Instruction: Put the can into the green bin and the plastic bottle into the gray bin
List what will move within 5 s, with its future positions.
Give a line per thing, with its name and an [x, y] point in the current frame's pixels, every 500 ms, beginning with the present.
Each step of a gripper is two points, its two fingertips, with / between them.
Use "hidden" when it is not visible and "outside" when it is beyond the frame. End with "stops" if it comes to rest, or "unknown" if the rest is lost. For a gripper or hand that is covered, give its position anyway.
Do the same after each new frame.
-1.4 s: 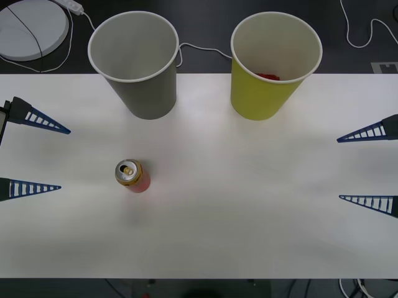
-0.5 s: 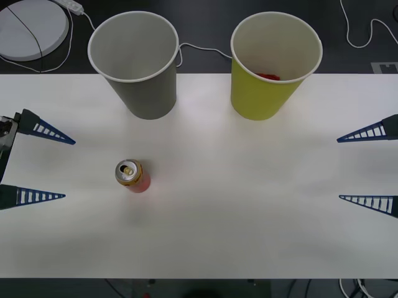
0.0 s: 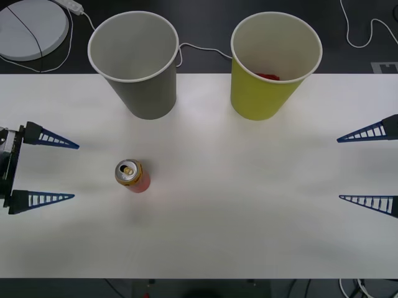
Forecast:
red and gold soda can: [132, 176] [132, 176] [132, 176] [132, 176] [132, 176] [132, 176] [132, 176] [134, 174] [129, 172] [108, 164] [82, 150]
robot's left gripper: [73, 195]/[78, 149] [79, 200]/[81, 157] [89, 203]/[87, 163] [109, 203]/[103, 165] [125, 202]/[117, 164] [141, 196]/[131, 160] [153, 191]/[141, 156] [149, 179]/[145, 167] [145, 176]/[143, 168] [124, 172]/[123, 163] [97, 157]/[96, 148]

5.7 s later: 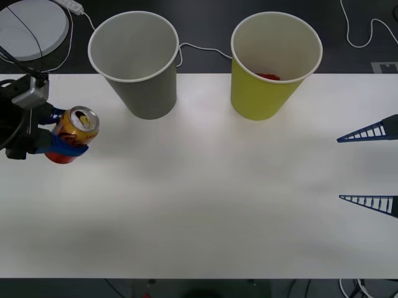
red and gold soda can: [72, 135] [99, 106] [126, 76] [191, 37] [229, 19] [255, 12] [282, 4] [277, 44] [268, 84] stops
robot's left gripper: [89, 144]/[89, 133] [106, 129]/[105, 118] [145, 90]/[142, 80] [202, 45]/[197, 37] [265, 22]/[258, 15] [297, 5]/outside [301, 4]/outside [314, 20]/outside [289, 22]/outside [212, 33]/[191, 0] [129, 65]/[117, 29]

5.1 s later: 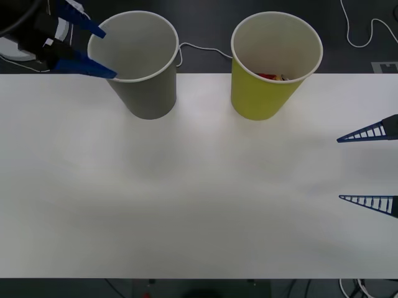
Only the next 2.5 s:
robot's left gripper: [114, 74]/[105, 37] [82, 122]/[78, 78] [64, 153]/[66, 105] [50, 175]/[57, 126] [49, 183]/[56, 133] [57, 187]/[64, 138]

